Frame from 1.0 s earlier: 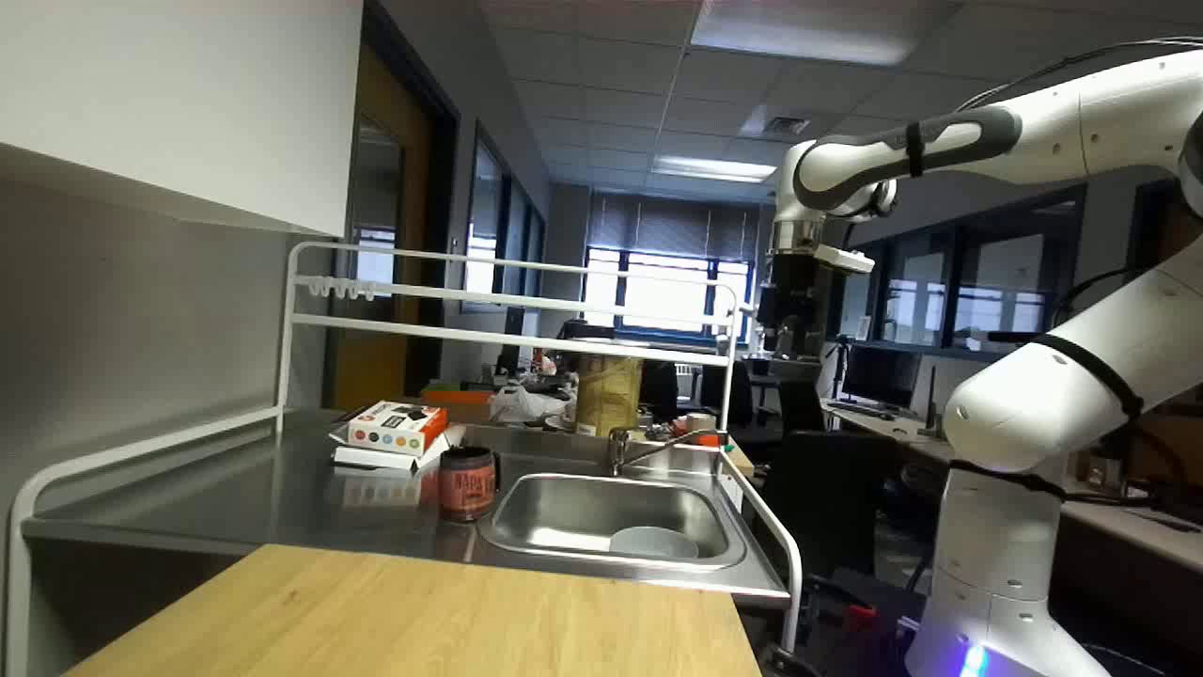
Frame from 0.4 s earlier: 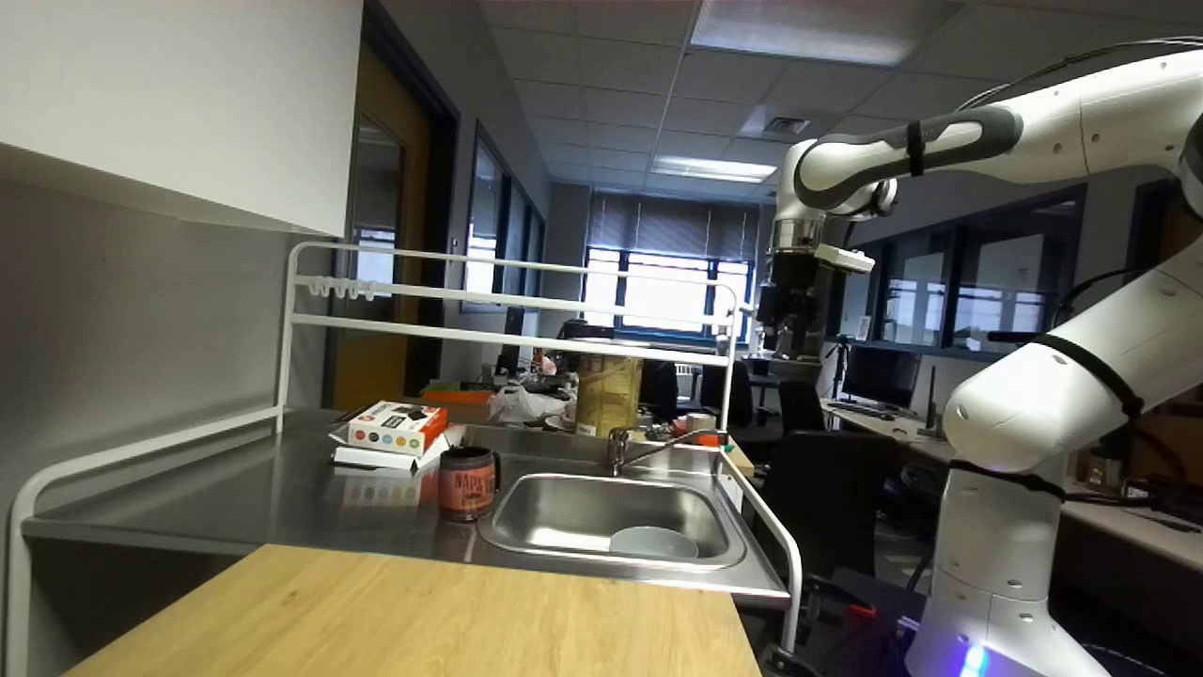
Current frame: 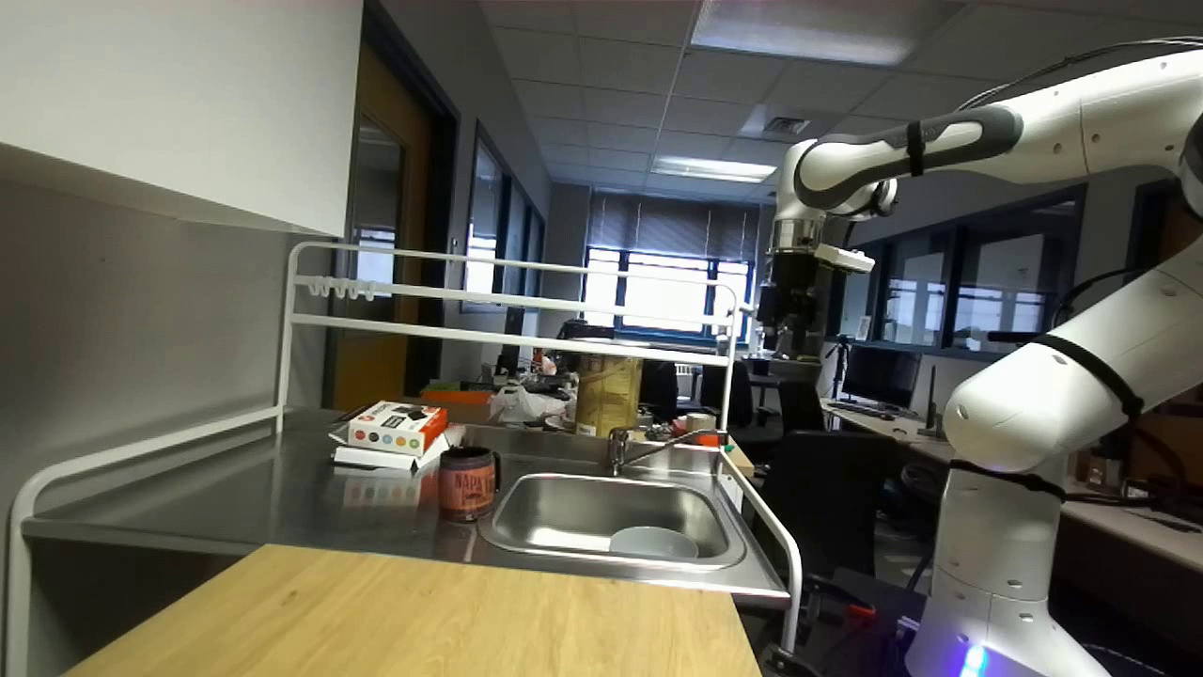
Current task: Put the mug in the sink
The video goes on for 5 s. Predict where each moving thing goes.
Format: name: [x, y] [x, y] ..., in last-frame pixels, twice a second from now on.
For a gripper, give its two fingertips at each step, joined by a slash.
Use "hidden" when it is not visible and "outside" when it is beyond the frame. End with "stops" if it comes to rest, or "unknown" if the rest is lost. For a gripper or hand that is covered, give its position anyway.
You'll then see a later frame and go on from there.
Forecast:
gripper: [798, 349]/[771, 349] [798, 350]/[771, 350] [768, 360]/[741, 362] [694, 363]/[664, 368] [627, 367]/[594, 372] [573, 395]/[539, 403] [546, 429]/[511, 442] [529, 436]/[492, 446] [529, 448]/[491, 458] [526, 472]/[506, 478] [516, 466]/[512, 468]

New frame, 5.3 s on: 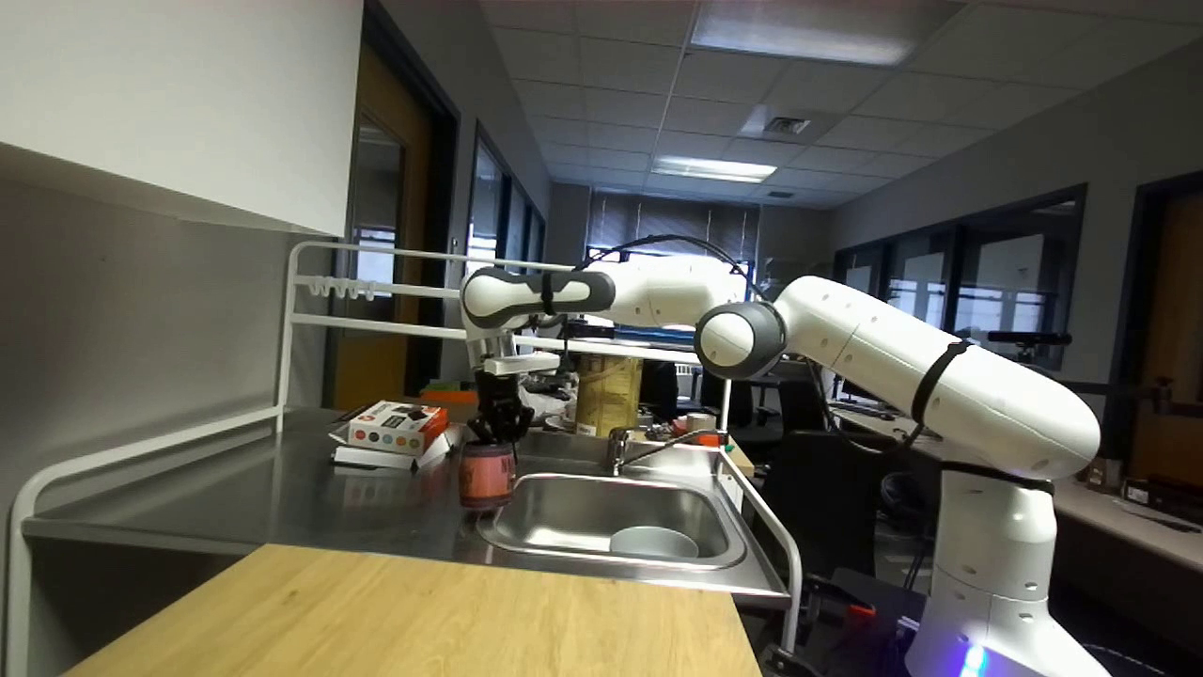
pink and black mug: [487, 476] [517, 455] [546, 433] [559, 434] [560, 449] [552, 464] [549, 464] [545, 472] [559, 498] [574, 527] [586, 551]
gripper: [513, 461]/[509, 462] [525, 436]/[521, 437] [568, 416]/[564, 417] [587, 423]/[583, 423] [589, 437]/[585, 438] [574, 455]/[571, 455] [573, 456]/[569, 457] [570, 461]/[565, 462] [576, 511]/[571, 512] [603, 548]/[598, 548] [614, 553]/[606, 553]

